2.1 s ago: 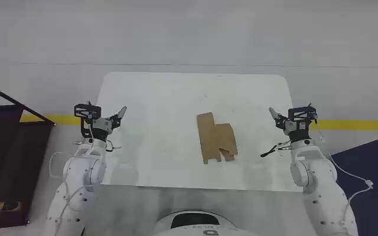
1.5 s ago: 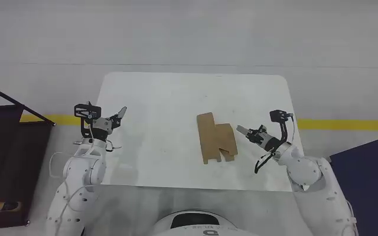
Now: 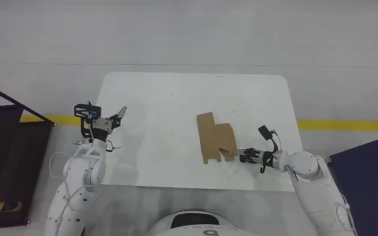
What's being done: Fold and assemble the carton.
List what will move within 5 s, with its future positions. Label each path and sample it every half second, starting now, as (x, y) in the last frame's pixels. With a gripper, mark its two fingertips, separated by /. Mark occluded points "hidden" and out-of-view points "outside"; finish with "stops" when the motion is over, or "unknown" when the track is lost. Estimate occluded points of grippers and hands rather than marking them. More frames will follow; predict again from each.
brown cardboard carton: (216, 139) (216, 139) (213, 137) (212, 127) (210, 117) (214, 90) (221, 80) (229, 76) (224, 79) (240, 76) (271, 60)
robot's left gripper: (90, 102)/(128, 109) (90, 102)/(128, 109) (90, 102)/(128, 109) (90, 102)/(128, 109) (115, 103)/(149, 115) (150, 110)/(174, 114) (152, 109)/(175, 112) (155, 110)/(179, 115) (154, 110)/(178, 116) (152, 110)/(177, 115) (152, 108)/(176, 113)
robot's right gripper: (235, 150)/(241, 155) (229, 149)/(235, 155) (226, 149)/(226, 150) (240, 137)/(240, 138) (226, 134)/(226, 134) (225, 112)/(225, 112) (230, 106)/(230, 106) (238, 105)/(238, 105) (237, 105)/(237, 105) (248, 102)/(248, 102) (287, 86)/(287, 86)

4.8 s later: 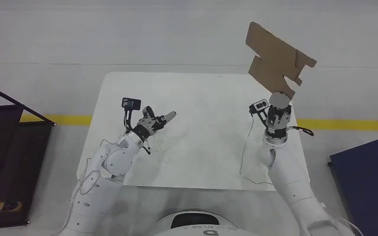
brown cardboard carton: (278, 60) (260, 61) (233, 82) (217, 93) (217, 90) (217, 87) (214, 89) (213, 92) (210, 91) (200, 85) (200, 84)
robot's left gripper: (152, 109)/(177, 114) (152, 108)/(175, 113) (154, 109)/(176, 113) (157, 108)/(171, 103) (173, 111)/(187, 108) (189, 108)/(208, 106) (190, 103)/(208, 100) (200, 100)/(209, 99) (203, 100)/(204, 100) (188, 85)/(188, 85) (189, 86)/(189, 86)
robot's right gripper: (284, 91)/(283, 91) (271, 94)/(271, 94) (237, 115)/(236, 115) (234, 115)/(234, 115) (231, 111)/(230, 111) (227, 111)/(227, 111) (225, 113)/(225, 113) (225, 115)/(225, 115) (227, 113)/(226, 114) (238, 112)/(225, 118) (238, 112)/(225, 118)

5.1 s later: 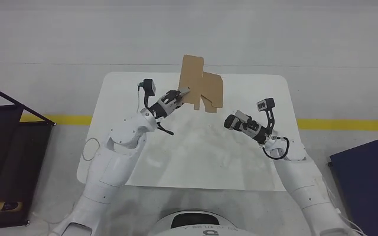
brown cardboard carton: (200, 84) (199, 81) (207, 91) (209, 91) (210, 92) (216, 96) (232, 100) (229, 107) (230, 111) (232, 115) (234, 120)
robot's left gripper: (190, 87)/(190, 86) (183, 82)/(183, 82) (190, 86)/(190, 86) (194, 87)/(194, 86) (195, 87)/(195, 87) (193, 88)/(192, 84) (183, 105)/(170, 80) (192, 117)/(176, 86) (179, 129)/(181, 97) (185, 129)/(185, 96) (186, 126)/(192, 101)
robot's right gripper: (238, 112)/(225, 118) (238, 112)/(225, 118) (239, 110)/(226, 116) (240, 110)/(235, 104) (228, 101)/(226, 98) (231, 100)/(231, 100) (247, 101)/(247, 101) (243, 106)/(243, 106) (250, 107)/(250, 107) (251, 111)/(251, 111) (250, 116)/(250, 117)

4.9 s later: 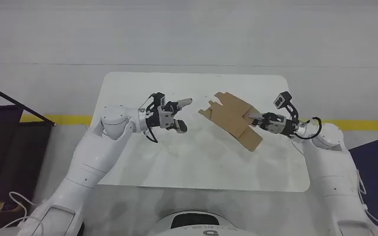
brown cardboard carton: (233, 118) (236, 127) (232, 131) (233, 130) (233, 129) (234, 129) (237, 127) (239, 126) (238, 127) (236, 129) (235, 130)
robot's left gripper: (187, 126)/(191, 98) (195, 128)/(200, 117) (198, 130)/(203, 118) (201, 133)/(206, 123) (204, 134)/(209, 121) (210, 132)/(213, 120) (207, 130)/(208, 123) (210, 130)/(212, 121) (213, 133)/(214, 121) (218, 130)/(220, 118) (218, 126)/(218, 125)
robot's right gripper: (248, 114)/(248, 114) (250, 122)/(249, 123) (244, 126)/(244, 126) (245, 123)/(245, 124) (246, 122)/(245, 122) (247, 122)/(247, 122) (251, 119)/(251, 119) (251, 119)/(251, 119) (252, 120)/(252, 121) (252, 121)/(252, 121) (248, 124)/(248, 124)

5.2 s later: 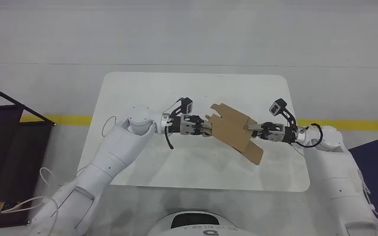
brown cardboard carton: (234, 131) (228, 128) (223, 124) (219, 122) (217, 122) (214, 117) (212, 112) (212, 103) (211, 105) (210, 111) (210, 115)
robot's left gripper: (216, 126)/(216, 126) (211, 121)/(211, 121) (206, 114)/(206, 113) (206, 111)/(206, 111) (206, 113)/(206, 113) (208, 117)/(208, 117) (205, 111)/(205, 110) (205, 109)/(205, 109) (204, 109)/(203, 109) (203, 113)/(203, 113) (205, 116)/(205, 116)
robot's right gripper: (247, 126)/(247, 127) (249, 121)/(244, 130) (282, 100)/(254, 120) (243, 113)/(230, 133) (242, 111)/(228, 134) (242, 108)/(232, 121) (242, 111)/(234, 127) (240, 109)/(231, 127) (237, 112)/(230, 131) (266, 87)/(248, 109) (247, 94)/(231, 116)

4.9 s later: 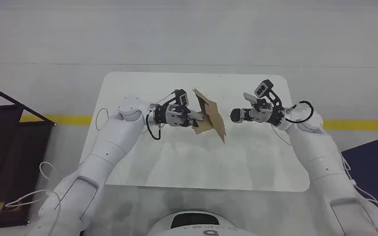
brown cardboard carton: (210, 116) (209, 111) (208, 107) (207, 102) (210, 99) (214, 98) (219, 103) (229, 93) (237, 86) (243, 82) (237, 85)
robot's left gripper: (205, 118)/(205, 117) (202, 112)/(202, 111) (202, 110)/(202, 110) (201, 104)/(201, 104) (207, 103)/(207, 102) (215, 104)/(215, 104) (217, 107)/(217, 107) (210, 111)/(215, 99) (196, 113)/(201, 89) (193, 115)/(199, 87) (198, 117)/(206, 94)
robot's right gripper: (247, 93)/(231, 115) (239, 110)/(230, 134) (247, 105)/(230, 133) (242, 109)/(227, 135) (241, 101)/(225, 126) (235, 99)/(222, 120) (231, 103)/(231, 104) (241, 98)/(240, 99) (255, 91)/(255, 91) (257, 90)/(257, 90) (249, 93)/(249, 94)

